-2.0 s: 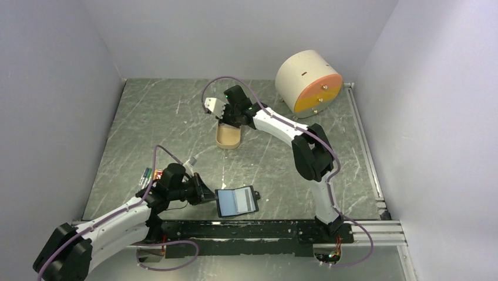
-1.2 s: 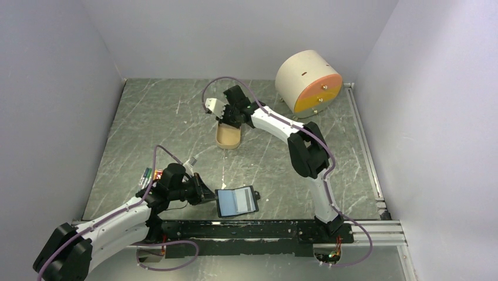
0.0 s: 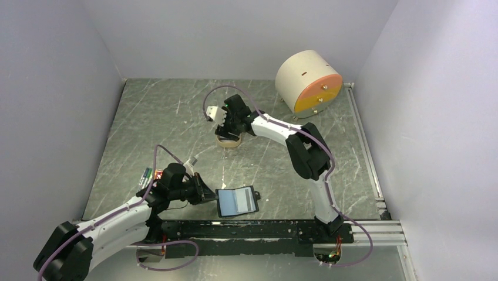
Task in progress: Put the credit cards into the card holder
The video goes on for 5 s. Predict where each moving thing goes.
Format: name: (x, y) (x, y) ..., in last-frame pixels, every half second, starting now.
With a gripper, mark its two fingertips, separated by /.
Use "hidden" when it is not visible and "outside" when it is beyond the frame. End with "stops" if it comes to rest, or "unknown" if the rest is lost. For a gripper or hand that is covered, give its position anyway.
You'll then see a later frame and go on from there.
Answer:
grey card with black stripe: (229, 137) (230, 135) (230, 135) (230, 134) (230, 133) (230, 131) stops
robot's right gripper: (228, 136)/(232, 121) (226, 129)/(230, 113) (228, 128)/(231, 111) (229, 122)/(231, 111) (229, 120)/(230, 113) (229, 118)/(229, 115) (230, 118)/(230, 117) (230, 113)/(230, 113) (229, 114)/(229, 114) (227, 109)/(227, 109) (233, 144)/(233, 144)

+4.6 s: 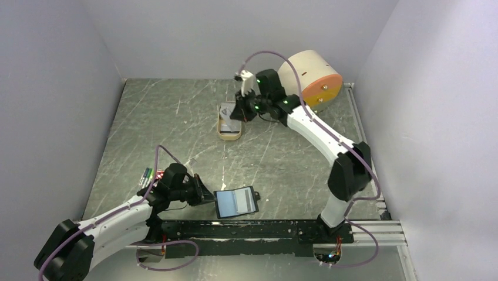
tan oval tray: (230, 122) (230, 122) (230, 122) (230, 122) (230, 122) (230, 122) (230, 122) (230, 122) (231, 125) (232, 134) (235, 147)
silver credit card: (228, 116) (228, 127) (229, 131) (228, 102) (228, 127) (228, 128) hidden hidden hidden hidden hidden
robot's right gripper: (231, 117)/(231, 117) (232, 140)/(232, 140) (229, 125)/(230, 125) (234, 107)/(235, 106) (230, 117)/(232, 114) (229, 116)/(237, 103) (231, 128)/(234, 123) (223, 137)/(227, 124) (227, 146)/(230, 136) (229, 157)/(231, 147) (229, 174)/(232, 164)

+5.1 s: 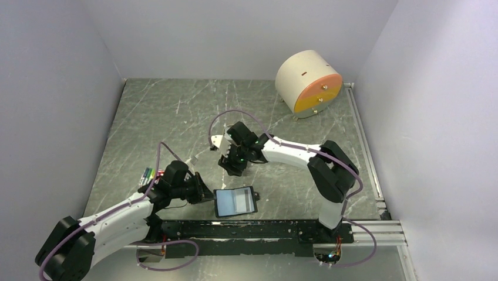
robot's right gripper: (229, 174)/(232, 164) (225, 146)/(234, 127) (231, 150)/(238, 130) (229, 152)/(236, 132) (230, 154)/(236, 134) (232, 157)/(237, 137) (233, 143)/(236, 129) (233, 134)/(235, 128) stops

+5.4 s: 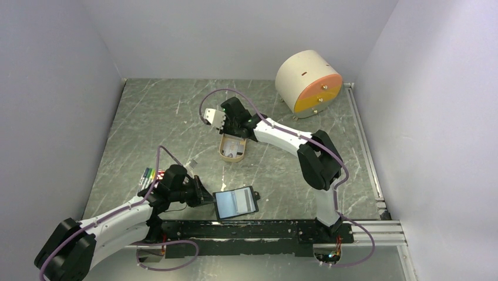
silver credit card: hidden hidden (232, 128) (236, 162) (240, 194) (241, 200) stops
robot's right gripper: (233, 129)/(233, 127) (232, 129)/(232, 128) (232, 124)/(232, 124) (239, 157)/(239, 156) (240, 189)/(240, 189) (241, 197)/(242, 197) (240, 196)/(241, 196) (238, 199)/(238, 199) stops

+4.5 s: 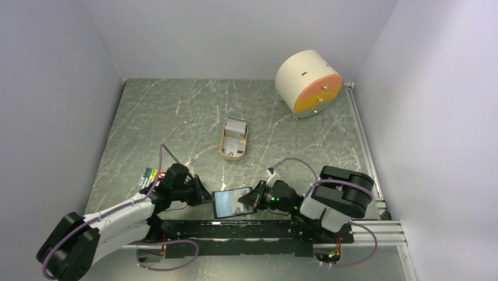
robot's right gripper: (239, 199)/(239, 199) (240, 200)/(240, 200) (239, 201)/(239, 201) (239, 202)/(239, 202) (239, 202)/(239, 202) (238, 202)/(239, 202) (233, 203)/(234, 203) (229, 199)/(236, 200) (224, 202)/(232, 202) (223, 202)/(231, 201) (228, 195)/(245, 191)

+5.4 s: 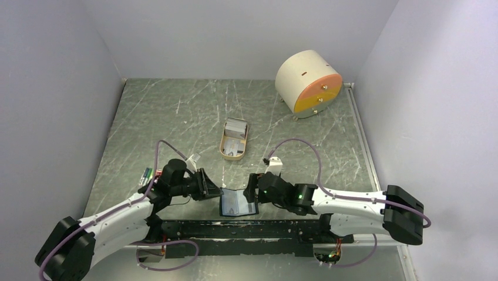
robot's left gripper: (220, 194)/(223, 192) (232, 196)/(234, 194) (240, 194)/(242, 193) (241, 190)/(243, 190) (241, 193)/(241, 193) stops
robot's right gripper: (245, 192)/(261, 190) (248, 193)/(260, 192) (256, 194)/(261, 194) (252, 194)/(263, 193) (258, 195)/(263, 195) (257, 194)/(264, 193) (253, 194)/(261, 193) (256, 193)/(256, 193) (252, 194)/(253, 194) (251, 195)/(251, 195) (249, 197)/(249, 197)

